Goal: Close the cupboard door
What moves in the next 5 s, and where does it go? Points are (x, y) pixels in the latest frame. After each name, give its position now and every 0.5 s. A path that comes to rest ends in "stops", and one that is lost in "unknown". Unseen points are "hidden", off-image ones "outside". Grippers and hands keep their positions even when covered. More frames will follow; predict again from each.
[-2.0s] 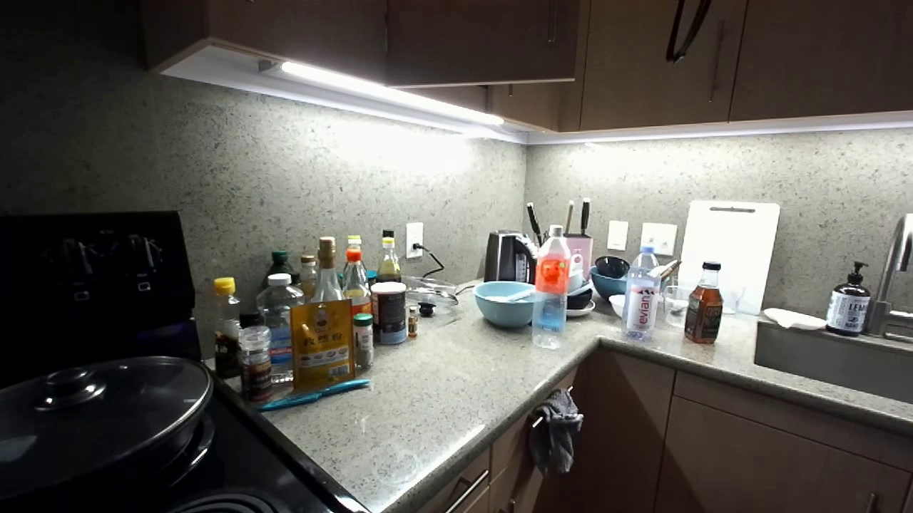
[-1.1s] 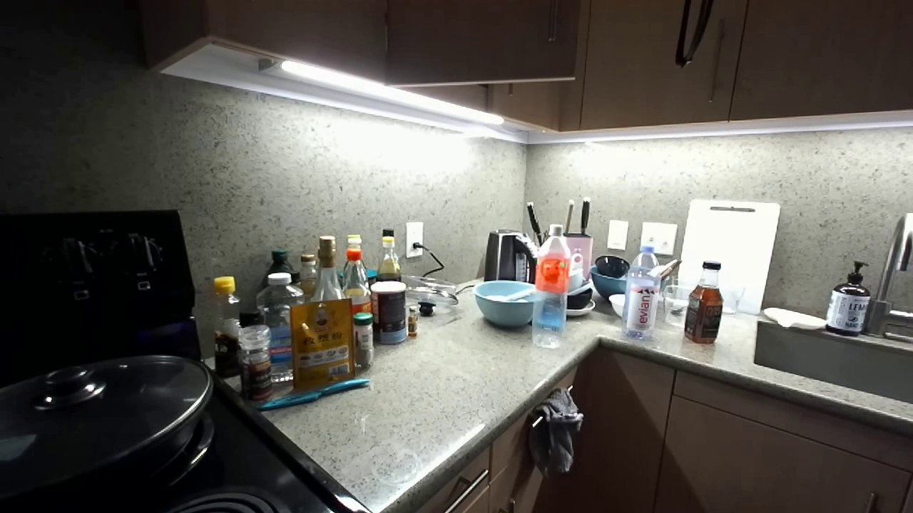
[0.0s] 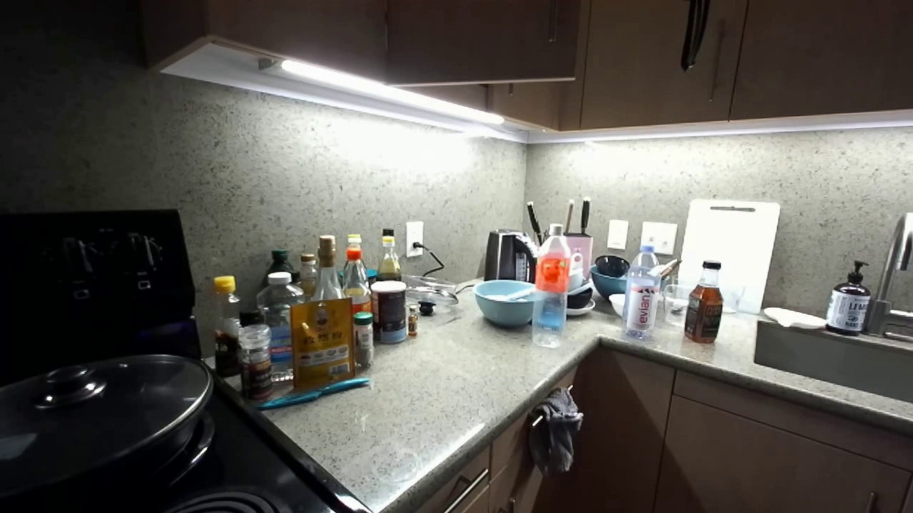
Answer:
brown wooden cupboard door: (481, 40) (481, 41) (481, 42) (481, 43) (479, 43) (479, 44) (475, 46) (471, 46) (467, 47) stops

